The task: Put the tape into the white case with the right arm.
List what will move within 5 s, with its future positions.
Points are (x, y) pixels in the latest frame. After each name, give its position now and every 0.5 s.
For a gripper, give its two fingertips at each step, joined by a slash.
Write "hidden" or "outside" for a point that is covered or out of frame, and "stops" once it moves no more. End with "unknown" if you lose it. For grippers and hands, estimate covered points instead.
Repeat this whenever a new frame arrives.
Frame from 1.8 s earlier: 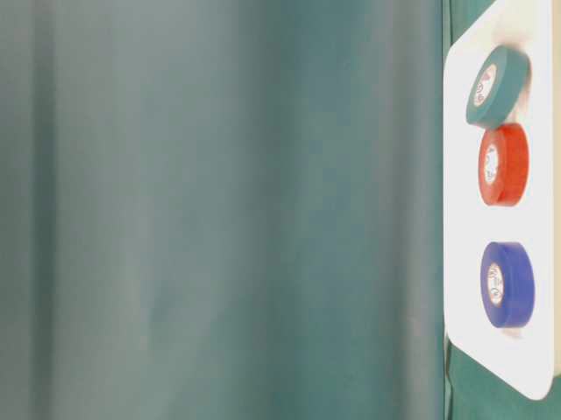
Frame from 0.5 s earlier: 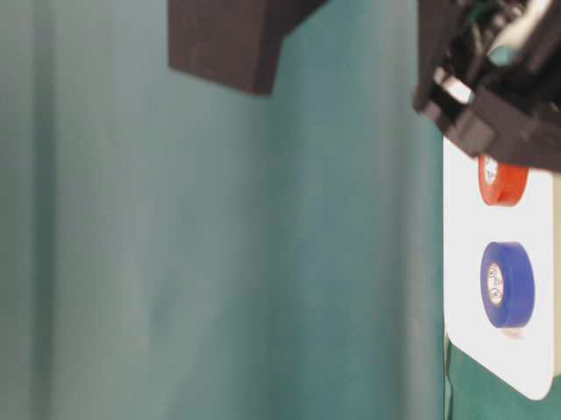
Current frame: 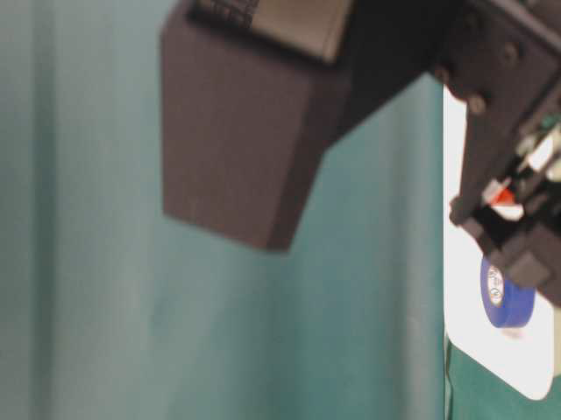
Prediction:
white tape roll: hidden hidden hidden hidden hidden hidden hidden (538, 368) (491, 303) (505, 287) (532, 282)
black robot gripper: outside outside outside outside outside outside outside (552, 329)/(542, 339) (515, 292)/(480, 292) (509, 271)/(462, 270) (509, 253)/(455, 253)

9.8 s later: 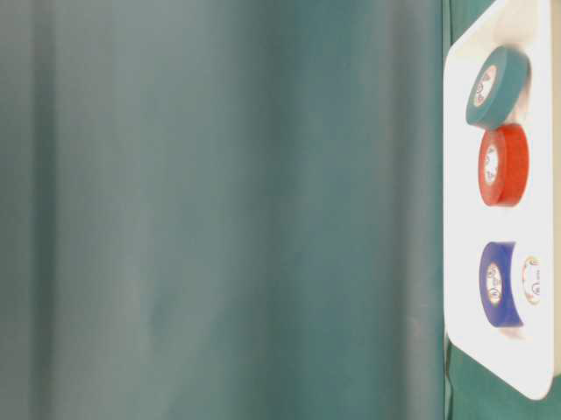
yellow tape roll: hidden hidden hidden (559, 19) (559, 115) (537, 161) (496, 160) (481, 157) (503, 157) (532, 157) (532, 157)
black robot gripper: outside outside outside outside (559, 58)/(559, 74) (559, 125)/(537, 139) (521, 156)/(487, 158) (505, 162)/(470, 161) (501, 128)/(462, 131) (499, 87)/(453, 94) outside

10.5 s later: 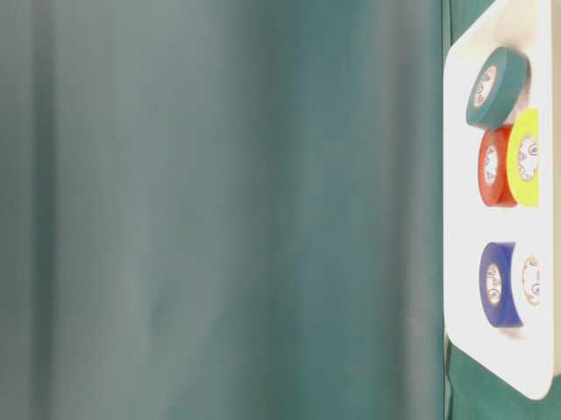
black tape roll: hidden (514, 52) (463, 72) (510, 77) (529, 76) stops
black robot gripper: outside (543, 18)/(505, 31) (494, 55)/(455, 63) (512, 43)/(460, 65) (521, 38)/(463, 66) outside outside outside outside outside outside

